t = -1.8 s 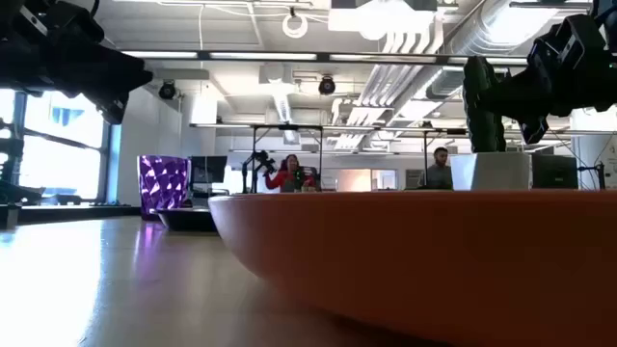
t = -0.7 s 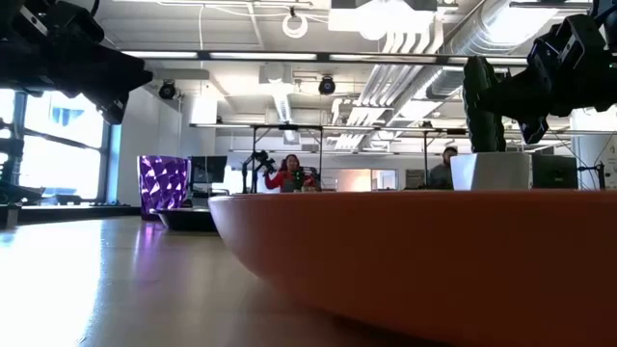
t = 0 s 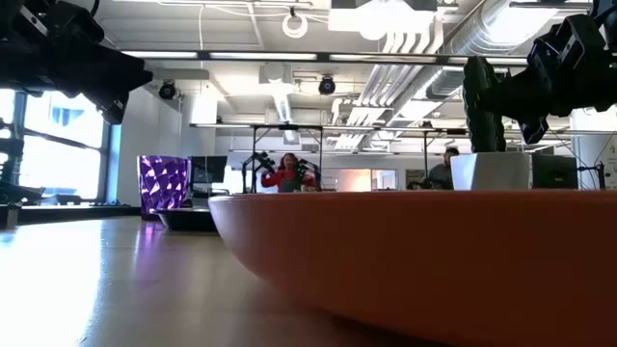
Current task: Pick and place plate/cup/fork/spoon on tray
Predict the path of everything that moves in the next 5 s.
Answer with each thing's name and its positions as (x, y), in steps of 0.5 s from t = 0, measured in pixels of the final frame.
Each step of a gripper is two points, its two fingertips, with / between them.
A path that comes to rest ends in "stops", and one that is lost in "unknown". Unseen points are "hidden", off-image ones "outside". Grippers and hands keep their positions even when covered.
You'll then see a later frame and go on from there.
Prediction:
robot's right gripper: (478, 98)/(476, 105) (478, 98)/(476, 105) (478, 98)/(476, 105) (477, 97)/(475, 104) (479, 42)/(476, 51) outside (458, 2)/(457, 12) (442, 36)/(444, 46) (453, 80)/(456, 90) (462, 121)/(466, 132) (458, 143)/(466, 161)

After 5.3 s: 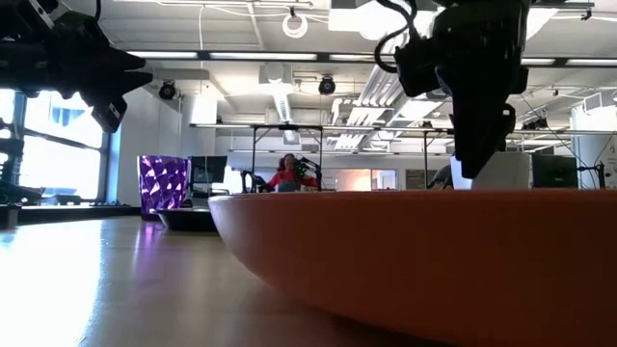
orange plate: (453, 260) (453, 260) (453, 260) (417, 268) (340, 116) (252, 66) (262, 91) (284, 127) (304, 164) (312, 188) (314, 201)
robot's right gripper: (460, 164)/(465, 181) (463, 207)/(467, 218) (468, 229)/(470, 232) (460, 226)/(460, 226) (412, 186)/(412, 186) (332, 111)/(332, 111) (330, 89)/(330, 89) (346, 115)/(346, 115) (352, 163)/(352, 163) (349, 189)/(349, 189) (356, 197)/(356, 197)

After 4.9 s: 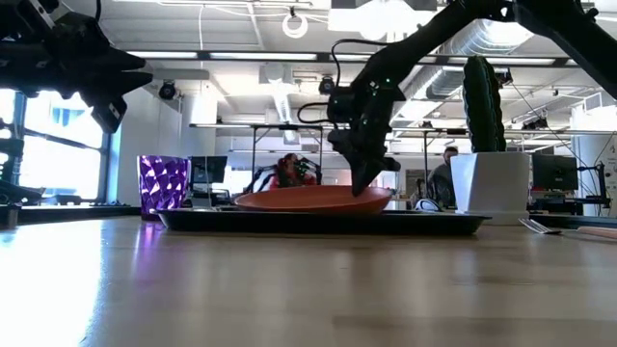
robot's left gripper: (151, 76)/(145, 65) (151, 76)/(145, 65) (151, 76)/(145, 65) (151, 76)/(145, 65) (151, 76)/(145, 65) (151, 76)/(145, 65) (151, 76)/(145, 65) (157, 49)/(151, 38) (155, 36)/(151, 26) (173, 35)/(172, 28) (182, 69)/(183, 66)
robot's right gripper: (354, 196)/(354, 196) (356, 197)/(356, 197) (356, 201)/(356, 201) (359, 211)/(359, 211) (357, 209)/(364, 210) (362, 206)/(371, 208) (356, 194)/(365, 195) (339, 159)/(348, 162) (317, 107)/(326, 110) (318, 91)/(327, 95) (313, 81)/(323, 85)

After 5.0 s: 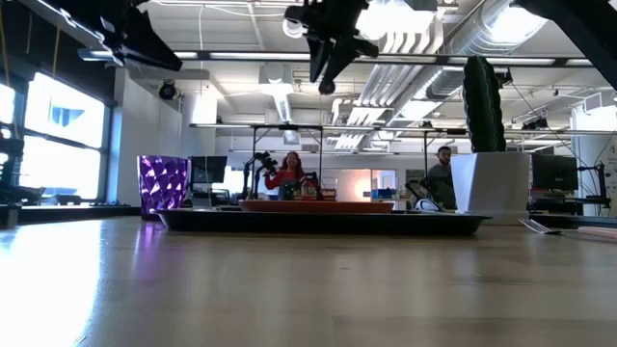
purple faceted cup: (163, 187) (163, 187) (163, 187) (163, 187) (163, 187) (163, 187) (157, 187) (158, 182) (188, 160) (219, 137) (237, 137)
robot's left gripper: (182, 69)/(183, 66) (180, 88)/(181, 87) (171, 124)/(176, 123) (169, 145)/(175, 145) (162, 144)/(169, 143) (161, 160)/(167, 159) (162, 166)/(164, 166) (163, 163)/(163, 163) (179, 129)/(179, 129) (216, 108)/(216, 108) (237, 111)/(237, 111)
robot's right gripper: (313, 81)/(323, 85) (313, 80)/(323, 84) (319, 89)/(329, 92) (327, 96)/(336, 99) (328, 97)/(336, 100) (328, 97)/(336, 100) (328, 97)/(336, 100) (328, 97)/(337, 100) (334, 98)/(343, 101) (343, 80)/(352, 82) (348, 79)/(356, 81)

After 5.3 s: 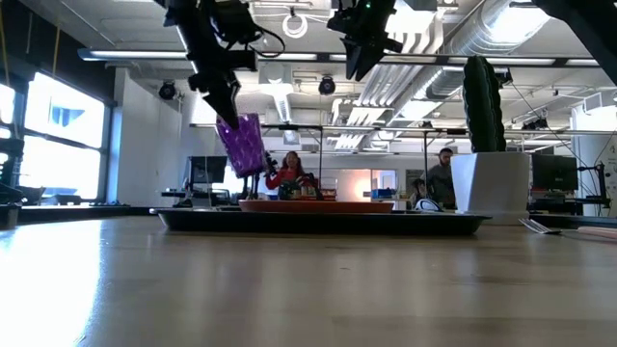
purple faceted cup: (242, 146) (240, 170) (240, 180) (239, 184) stops
robot's left gripper: (238, 127)/(238, 127) (238, 155)/(238, 155) (237, 162)/(237, 162) (236, 163)/(236, 163) (233, 168)/(233, 168) (235, 167)/(233, 168) (239, 155)/(235, 156) (219, 138)/(217, 135) (200, 108)/(199, 103) (181, 95)/(180, 89) (180, 90)/(178, 84)
robot's right gripper: (348, 79)/(356, 81) (348, 79)/(356, 81) (348, 79)/(356, 81) (348, 79)/(356, 81) (348, 79)/(356, 81) (348, 79)/(356, 81) (348, 79)/(356, 81) (363, 83)/(370, 85) (352, 67)/(360, 72) (341, 39)/(352, 46) (383, 84)/(398, 86)

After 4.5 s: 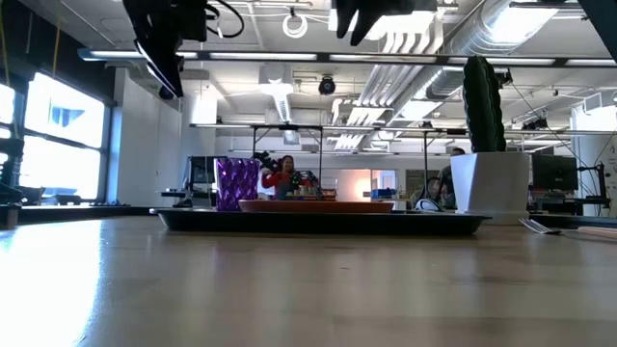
fork with pale pink handle: (580, 230) (580, 230) (580, 230) (580, 230) (580, 230) (580, 230) (580, 230) (578, 227) (538, 188) (480, 140) (431, 113)
robot's left gripper: (181, 95)/(180, 89) (180, 90)/(178, 84) (180, 90)/(178, 84) (184, 89)/(182, 84) (184, 89)/(183, 84) (195, 86)/(195, 80) stops
robot's right gripper: (341, 39)/(352, 46) (383, 84)/(398, 86) (426, 118)/(440, 116) (505, 129)/(520, 127) (556, 174)/(581, 173) (584, 227)/(615, 227) (598, 246)/outside (596, 240)/(600, 240) (529, 196)/(532, 197) (454, 120)/(458, 121) (420, 109)/(423, 110)

